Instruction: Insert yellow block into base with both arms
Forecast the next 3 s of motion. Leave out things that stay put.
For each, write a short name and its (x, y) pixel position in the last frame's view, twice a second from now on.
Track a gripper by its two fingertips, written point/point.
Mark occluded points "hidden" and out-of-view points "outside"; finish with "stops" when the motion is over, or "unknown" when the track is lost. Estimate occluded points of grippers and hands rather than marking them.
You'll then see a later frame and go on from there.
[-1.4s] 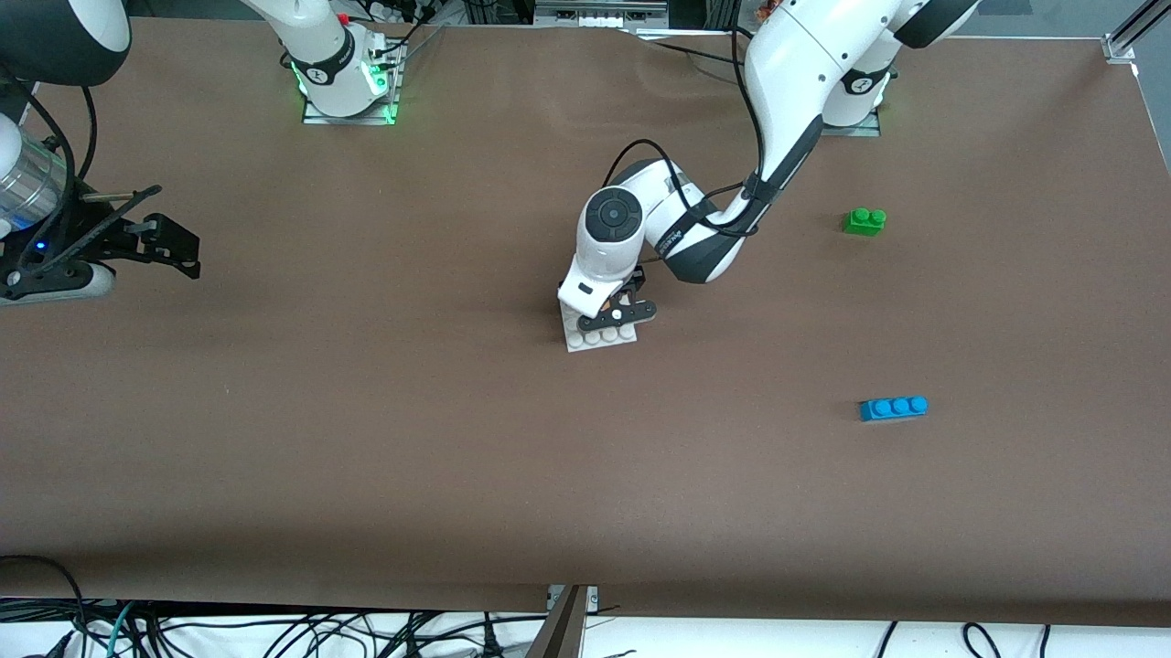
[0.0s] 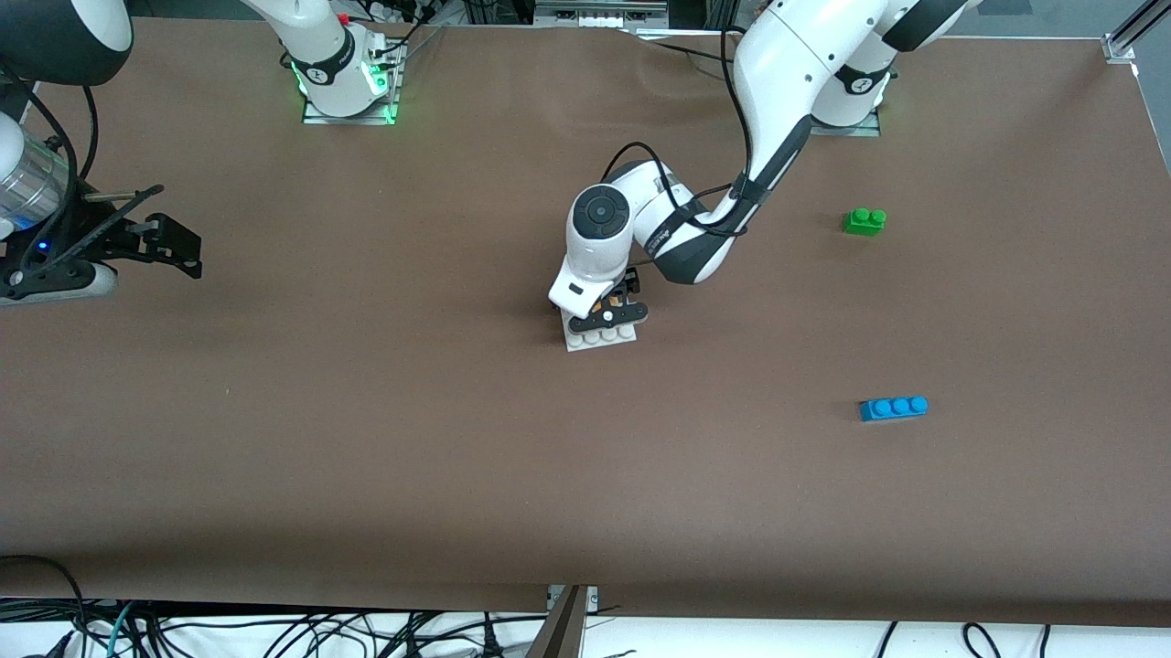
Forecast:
robot's left gripper: (571, 304)/(616, 295) (590, 317)/(639, 304) (674, 326)/(729, 315) (793, 297)/(858, 291) (955, 250)/(1024, 246) (970, 221)/(1038, 217) (965, 217)/(1034, 213)

